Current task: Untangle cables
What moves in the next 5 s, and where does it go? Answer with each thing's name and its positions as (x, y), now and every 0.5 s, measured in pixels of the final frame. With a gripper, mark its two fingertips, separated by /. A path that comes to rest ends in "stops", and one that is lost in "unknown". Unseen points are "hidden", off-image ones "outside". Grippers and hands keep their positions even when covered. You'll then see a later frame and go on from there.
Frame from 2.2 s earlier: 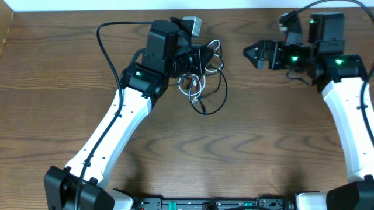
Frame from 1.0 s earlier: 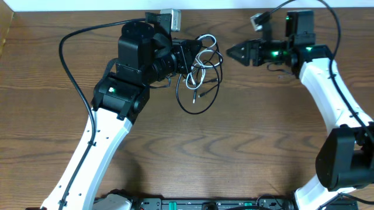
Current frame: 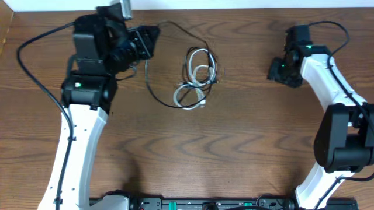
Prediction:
long black cable: (178, 68) (171, 59) (169, 49) (178, 45) (211, 49) (244, 52) (273, 52) (274, 51) (267, 56) (267, 66) (286, 72)
white cable: (196, 80) (187, 84) (186, 84) (188, 84) (197, 85) (206, 86) (216, 87) (218, 89) (217, 91) stops
coiled black cable: (200, 69) (194, 71) (193, 71) (194, 72) (196, 74) (197, 76) (201, 77) stops
robot's left gripper: (158, 29)/(159, 29) outside outside outside (155, 1)/outside (145, 38)/(159, 25) (144, 40)/(161, 31) (146, 45)/(163, 37) (147, 46)/(163, 37) (144, 56)/(166, 44) (144, 58)/(167, 45)
robot's right gripper: (269, 75)/(282, 80) (232, 66)/(241, 65) (199, 62)/(206, 42) (158, 79)/(157, 64) (163, 66)/(163, 66) (224, 26)/(224, 26) outside outside outside (285, 9)/(285, 9) (314, 15)/(314, 15)

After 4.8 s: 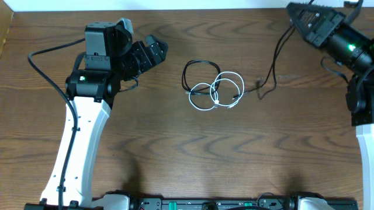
long black cable: (272, 67) (307, 81) (341, 94) (339, 70) (336, 45) (335, 35) stops
robot's right gripper: (288, 7)/(288, 7) outside outside outside (362, 11)/(373, 23) (297, 31)/(319, 43) (251, 46)/(276, 48) (249, 48)/(274, 50) (233, 53)/(257, 52) (231, 55)/(255, 54) (225, 63)/(247, 59)

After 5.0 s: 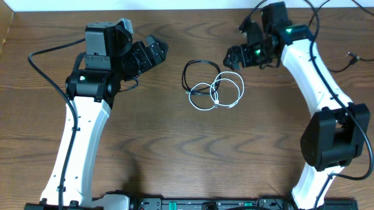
white cable: (217, 92) (232, 69) (247, 47) (262, 25) (297, 45) (325, 61) stops
coiled black cable: (202, 78) (202, 78) (202, 78) (202, 78) (202, 78) (202, 78) (202, 78) (202, 78) (199, 84) (239, 73) (320, 82)
robot's left gripper: (144, 58)/(167, 46) (146, 65)/(166, 52) (145, 67)/(166, 57) (145, 67)/(167, 58) (142, 69)/(164, 60) (115, 77)/(140, 67) (99, 84)/(123, 71) stops
robot's right gripper: (225, 63)/(247, 59) (231, 80)/(235, 78) (234, 21)/(234, 21) outside (341, 20)/(351, 24) (263, 31)/(286, 35) (212, 70)/(227, 70) (208, 77)/(220, 78) (218, 86)/(218, 86) (240, 60)/(240, 60) (347, 49)/(347, 49)

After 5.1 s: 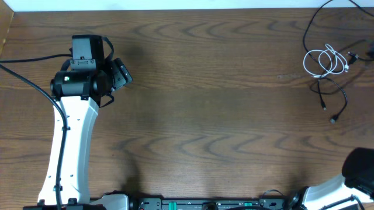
coiled black cable: (338, 85) (357, 105) stops
robot's left gripper: (99, 86)/(123, 73) (99, 86)/(123, 73) (97, 87)/(125, 72) (97, 87)/(125, 72) (97, 87)/(125, 72) (97, 87)/(125, 72) (97, 87)/(125, 72) (96, 87)/(124, 73) (98, 107)/(127, 100) (104, 121)/(135, 119) (104, 120)/(135, 118)
robot's right gripper: (370, 50)/(370, 50) outside (317, 41)/(339, 46) (295, 84)/(331, 78) (284, 92)/(321, 82) (265, 122)/(296, 112) (268, 122)/(300, 113) stops

